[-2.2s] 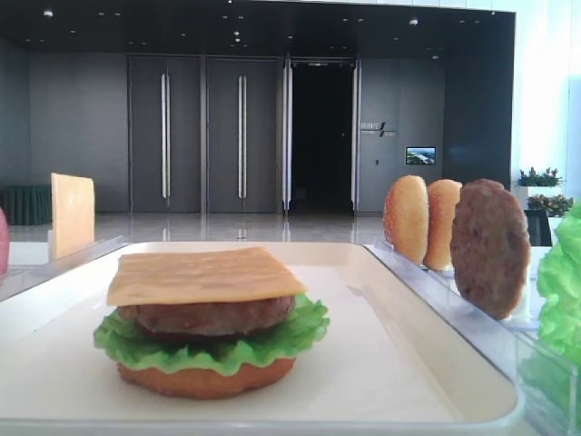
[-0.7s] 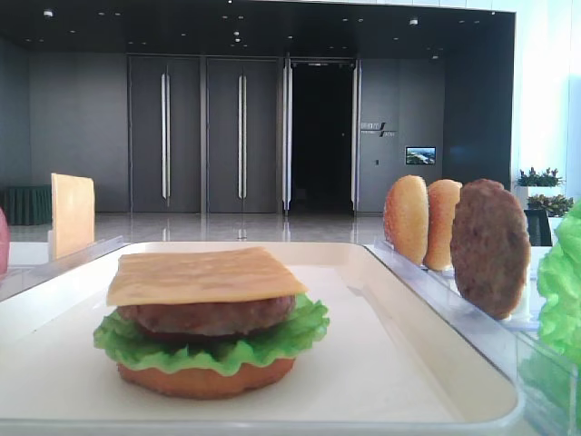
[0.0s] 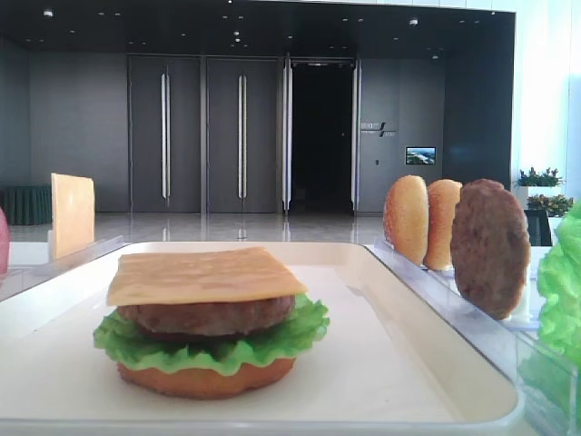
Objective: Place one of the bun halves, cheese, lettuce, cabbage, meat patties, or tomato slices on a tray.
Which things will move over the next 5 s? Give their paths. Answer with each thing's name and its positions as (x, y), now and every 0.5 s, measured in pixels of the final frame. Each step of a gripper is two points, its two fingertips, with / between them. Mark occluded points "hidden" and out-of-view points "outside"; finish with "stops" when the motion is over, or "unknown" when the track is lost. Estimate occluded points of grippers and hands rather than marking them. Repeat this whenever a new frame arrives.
robot's right gripper: outside outside outside outside (556, 57)/outside (422, 70)/(493, 73) (379, 103)/(441, 108) (354, 141)/(412, 146) (362, 166)/(420, 169) (356, 162)/(412, 166) (356, 188)/(412, 191)

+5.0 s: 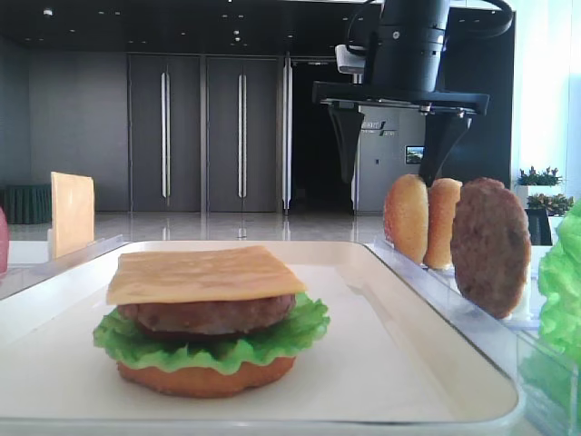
sesame top bun half: (406, 220) (406, 220) (404, 220) (397, 191) (395, 119) (414, 61) (497, 30) hidden hidden hidden hidden
robot's right gripper: (356, 188)/(412, 191) (364, 202)/(411, 203) (390, 202)/(411, 200) (384, 192)/(402, 191) (376, 90)/(391, 90) (381, 48)/(395, 49) outside outside outside outside outside

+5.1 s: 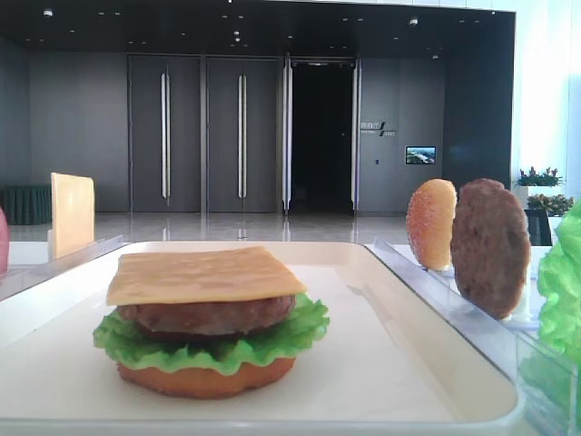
sesame top bun half: hidden (241, 2) (195, 30) (191, 51) (208, 89) (167, 97) (177, 138) (189, 172) (185, 183) (168, 180) (163, 180)
robot's right gripper: outside outside outside outside/(223, 11) (219, 26)/(234, 56) (187, 39)/(199, 67) (188, 97)/(200, 123) (205, 113)/(217, 137) (215, 128)/(226, 151) (184, 124)/(197, 148) (190, 123)/(202, 146)

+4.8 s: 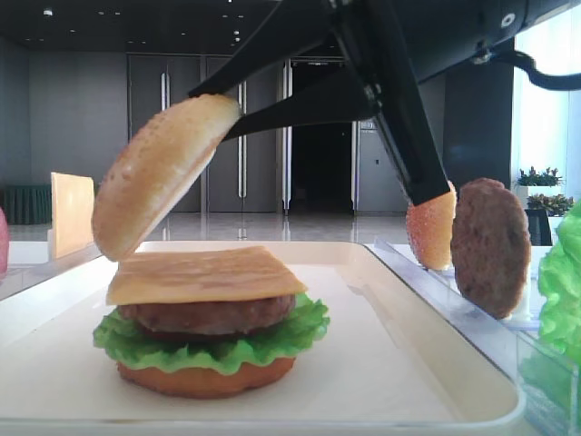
sesame top bun half: (163, 173) (163, 188) (163, 199) (163, 199) (186, 209) (203, 223) (213, 235) (221, 248) stops
robot's right gripper: (184, 116)/(197, 140) (195, 138)/(208, 161) (184, 146)/(196, 169) (183, 144)/(195, 167) (162, 119)/(216, 213) (166, 123)/(225, 212) (182, 156)/(247, 237) (244, 189)/(319, 243) (341, 129)/(409, 151) (378, 7)/(436, 13) (519, 27)/(578, 27)

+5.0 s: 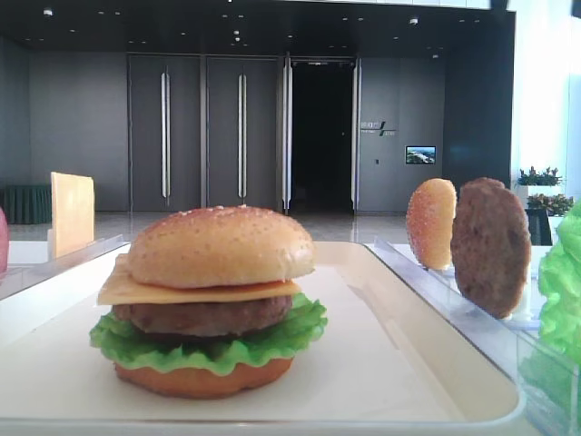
robot's right gripper: (519, 27)/(578, 27) outside outside outside stops

